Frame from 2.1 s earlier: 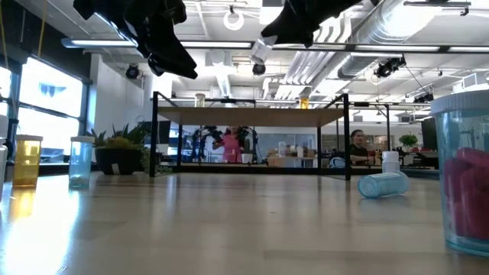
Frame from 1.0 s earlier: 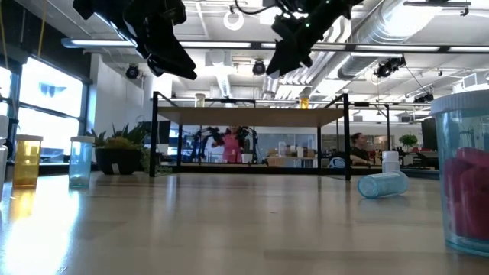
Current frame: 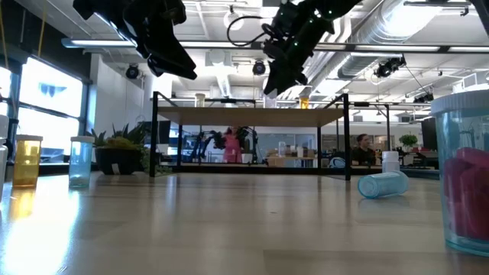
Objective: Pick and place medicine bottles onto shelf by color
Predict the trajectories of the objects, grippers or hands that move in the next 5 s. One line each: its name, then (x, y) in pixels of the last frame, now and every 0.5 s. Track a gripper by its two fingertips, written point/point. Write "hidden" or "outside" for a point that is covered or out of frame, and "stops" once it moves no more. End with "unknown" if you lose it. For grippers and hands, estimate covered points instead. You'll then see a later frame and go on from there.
robot's left gripper: (197, 78)/(197, 71) (197, 78)/(197, 71) (197, 78)/(197, 71) (197, 78)/(197, 71) (183, 75)/(183, 66) (168, 56)/(166, 43) (145, 69)/(142, 57) (115, 83)/(111, 72) (85, 103)/(88, 95) (90, 116)/(92, 109) (90, 137)/(90, 134)
robot's right gripper: (265, 95)/(270, 98) (267, 97)/(271, 99) (266, 96)/(272, 100) (265, 86)/(270, 89) (272, 67)/(276, 72) (282, 47)/(282, 55) (284, 40)/(284, 47) (304, 74)/(303, 79) (298, 86)/(299, 91) (296, 88)/(297, 91) (293, 86)/(295, 90)

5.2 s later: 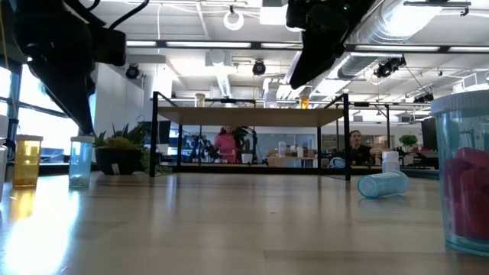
blue pill bottle with white cap: (80, 162) (80, 162) (80, 162) (95, 149) (132, 121) (167, 103) (202, 86) (228, 83) (231, 98) (229, 99) (229, 102)
robot's left gripper: (94, 136)/(94, 132) (94, 149)/(93, 148) (90, 151)/(89, 150) (90, 150)/(89, 149) (167, 88)/(167, 83) (201, 47)/(204, 43) (209, 49)/(213, 47) (225, 73)/(229, 71) (226, 90)/(231, 88) (225, 92)/(229, 90) (225, 95)/(229, 93)
robot's right gripper: (292, 86)/(294, 89) (291, 85)/(292, 88) (291, 85)/(292, 88) (291, 85)/(292, 88) (300, 65)/(300, 69) (305, 55)/(306, 58) (306, 55)/(307, 59) stops

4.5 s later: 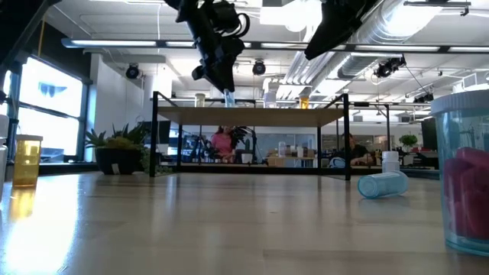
robot's left gripper: (225, 92)/(229, 90) (225, 95)/(229, 93) (227, 94)/(231, 92) (227, 94)/(231, 92) (226, 95)/(231, 93) (226, 95)/(232, 92) (226, 88)/(232, 85) (223, 66)/(228, 63) (228, 48)/(231, 43) (232, 65)/(235, 60) (224, 66)/(226, 59)
robot's right gripper: (306, 56)/(308, 60) (308, 57)/(309, 61) (308, 57)/(309, 61) (308, 57)/(309, 61) (308, 58)/(310, 62) (308, 58)/(310, 62) (309, 58)/(310, 62) (313, 44)/(314, 50) (327, 16)/(331, 23) (353, 31)/(357, 38) (381, 59)/(384, 66)

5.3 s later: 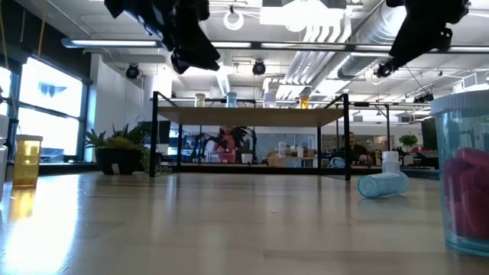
robot's left gripper: (220, 70)/(220, 62) (220, 71)/(217, 61) (221, 68)/(219, 55) (226, 61)/(225, 47) (226, 61)/(225, 47) (234, 48)/(233, 33) (236, 43)/(235, 27) stops
robot's right gripper: (392, 57)/(395, 66) (444, 50)/(441, 66) outside outside outside outside outside outside outside outside outside

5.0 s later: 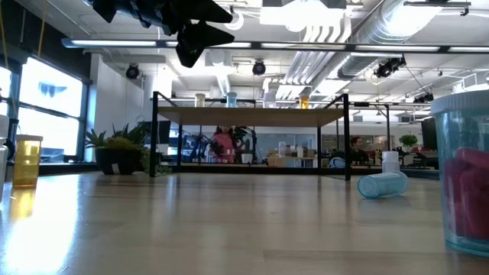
orange pill bottle with white cap: hidden hidden hidden hidden (367, 63) (309, 42) (308, 41) (315, 57) (315, 79) (311, 93) (308, 99)
robot's left gripper: (236, 43)/(235, 28) (236, 43)/(235, 28) (235, 44)/(235, 28) (223, 70)/(222, 58) (212, 80)/(208, 69) (203, 90)/(199, 79) (210, 82)/(206, 71) stops
robot's right gripper: outside outside outside outside (354, 49)/(354, 53) (307, 28)/(308, 31) (307, 30)/(309, 31) (317, 52)/(319, 54) (314, 76)/(316, 78) (309, 91)/(311, 93) (307, 94)/(309, 95)

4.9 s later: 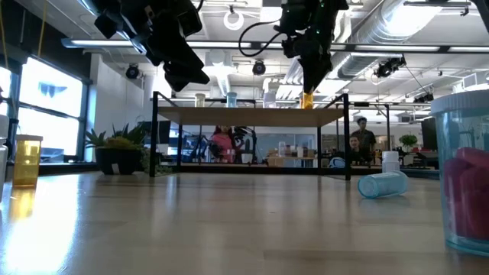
robot's left gripper: (210, 84)/(205, 73) (209, 85)/(205, 74) (209, 85)/(205, 74) (208, 86)/(203, 75) (206, 88)/(202, 77) (206, 87)/(202, 77) (206, 87)/(202, 77) (206, 87)/(202, 77) (205, 89)/(201, 78) (186, 79)/(187, 68) (141, 77)/(140, 67)
robot's right gripper: (307, 93)/(309, 95) (309, 94)/(311, 95) (306, 95)/(310, 96) (307, 95)/(311, 96) (307, 95)/(311, 96) (307, 95)/(311, 96) (307, 95)/(310, 96) (305, 94)/(311, 97) (300, 75)/(306, 79) (314, 54)/(318, 59) (308, 54)/(311, 60)

